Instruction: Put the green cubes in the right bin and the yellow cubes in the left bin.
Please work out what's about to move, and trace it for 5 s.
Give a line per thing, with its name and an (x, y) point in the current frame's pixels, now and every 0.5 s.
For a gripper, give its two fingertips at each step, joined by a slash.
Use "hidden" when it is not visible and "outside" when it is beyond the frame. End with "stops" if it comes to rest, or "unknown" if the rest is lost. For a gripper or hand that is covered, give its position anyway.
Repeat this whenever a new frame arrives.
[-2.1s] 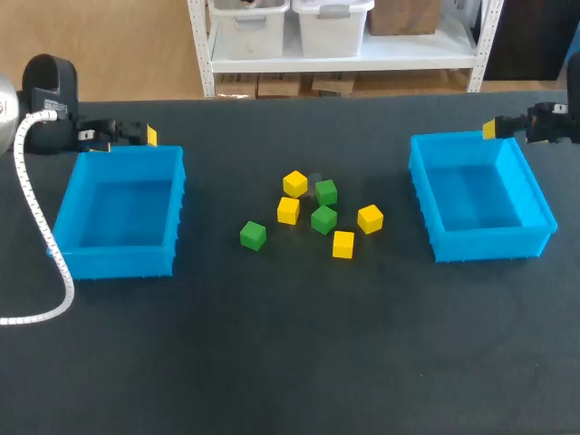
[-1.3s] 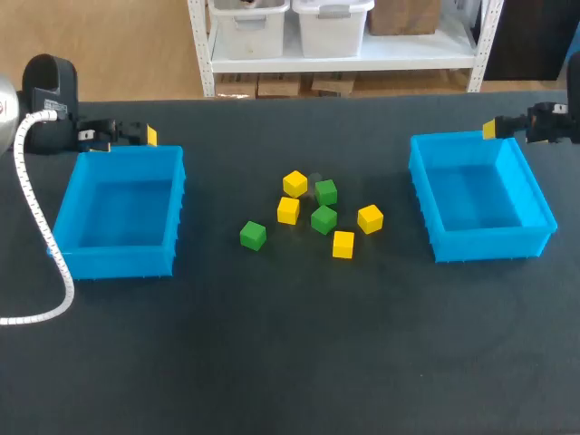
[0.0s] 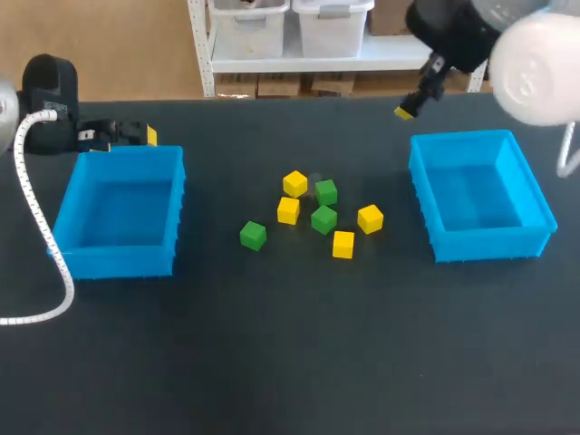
green cube: (326, 192) (326, 192) (326, 192) (326, 192) (326, 192) (326, 192) (329, 182) (333, 166) (379, 139) (428, 124) (447, 167)
robot's right gripper: (402, 113)/(423, 75) (385, 139)/(384, 95) (362, 156)/(348, 114) (350, 179)/(333, 141) (337, 195)/(322, 159) (334, 201)/(320, 165) (332, 202)/(326, 184) (334, 178)/(332, 165) (372, 136)/(374, 122) (435, 127)/(441, 114) (469, 149)/(476, 135)

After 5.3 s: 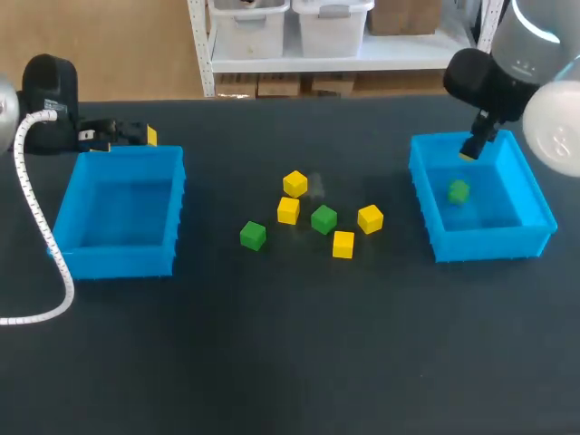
green cube: (324, 219) (324, 219) (324, 219) (324, 219) (324, 219) (324, 219) (324, 219) (330, 210) (359, 167) (421, 145) (467, 147)
robot's right gripper: (468, 156)/(480, 132) (436, 155)/(445, 110) (389, 166)/(402, 124) (349, 188)/(368, 149) (330, 216)/(355, 181) (316, 237)/(342, 203) (317, 236)/(336, 212) (322, 222)/(333, 210) (345, 174)/(357, 163) (413, 151)/(428, 140) (467, 158)/(485, 151)

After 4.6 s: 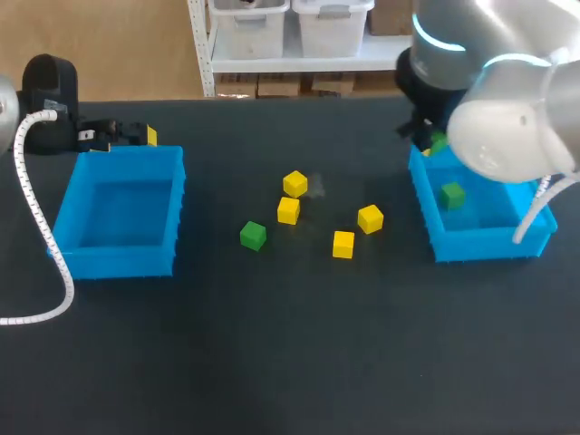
green cube: (435, 142) (475, 148) (473, 170) (470, 175) hidden hidden hidden hidden hidden hidden hidden
robot's right gripper: (427, 151)/(443, 141) (472, 158)/(489, 151) (444, 152)/(486, 130) (390, 148)/(426, 111) (336, 164)/(362, 120) (295, 185)/(314, 140) (266, 208)/(283, 164) (251, 232)/(270, 191) (249, 251)/(269, 211) (253, 252)/(265, 228) (252, 239)/(260, 225)

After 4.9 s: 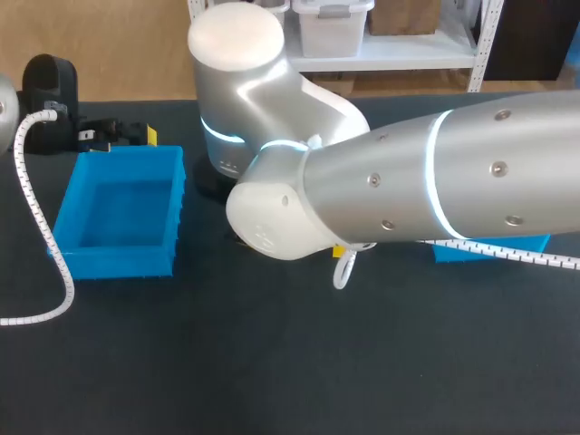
green cube: hidden hidden (470, 175) (470, 175) (470, 175) (470, 175) (478, 184) (485, 193) stops
green cube: hidden hidden (321, 150) (374, 147) (428, 145) (481, 143) (479, 154) (478, 165) stops
robot's left gripper: (107, 146)/(151, 141) (107, 146)/(151, 141) (107, 146)/(151, 141) (107, 146)/(151, 141) (107, 146)/(151, 141) (107, 146)/(151, 141) (107, 146)/(151, 141) (107, 146)/(151, 141) (107, 146)/(151, 141) (114, 124)/(157, 131) (157, 97)/(197, 112)
robot's right gripper: (253, 243)/(261, 229) (261, 205)/(270, 191) (314, 157)/(326, 145) (390, 136)/(405, 126) (446, 139)/(463, 132) (472, 152)/(489, 146) (461, 159)/(497, 145) (454, 163)/(502, 144) stops

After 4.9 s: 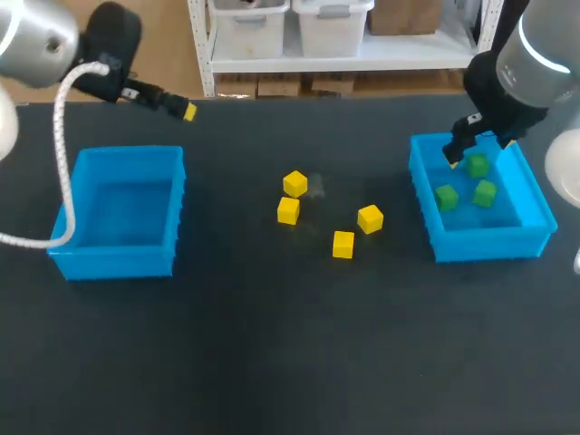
yellow cube: (295, 184) (295, 184) (295, 184) (295, 184) (295, 184) (295, 184) (295, 184) (291, 182) (270, 159) (224, 132) (159, 145)
robot's left gripper: (147, 100)/(188, 115) (194, 94)/(228, 118) (247, 115)/(272, 147) (258, 143)/(280, 175) (272, 157)/(295, 188) (277, 167)/(301, 197) (278, 165)/(304, 193) (286, 173)/(299, 187) (272, 158)/(282, 166) (218, 122)/(232, 129) (144, 132)/(160, 137)

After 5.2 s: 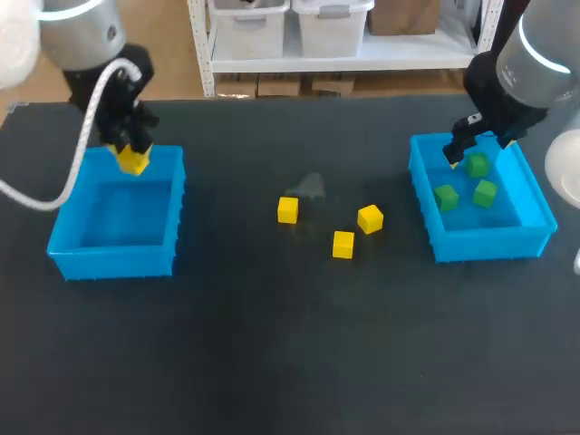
yellow cube: (132, 160) (112, 204) (108, 201) stops
robot's left gripper: (122, 155)/(138, 160) (103, 165)/(137, 175) (128, 129)/(169, 150) (190, 104)/(222, 133) (251, 100)/(276, 133) (293, 115)/(312, 149) (321, 138)/(339, 171) (339, 170)/(359, 202) (348, 188)/(369, 219) (359, 204)/(382, 235) (359, 219)/(377, 243)

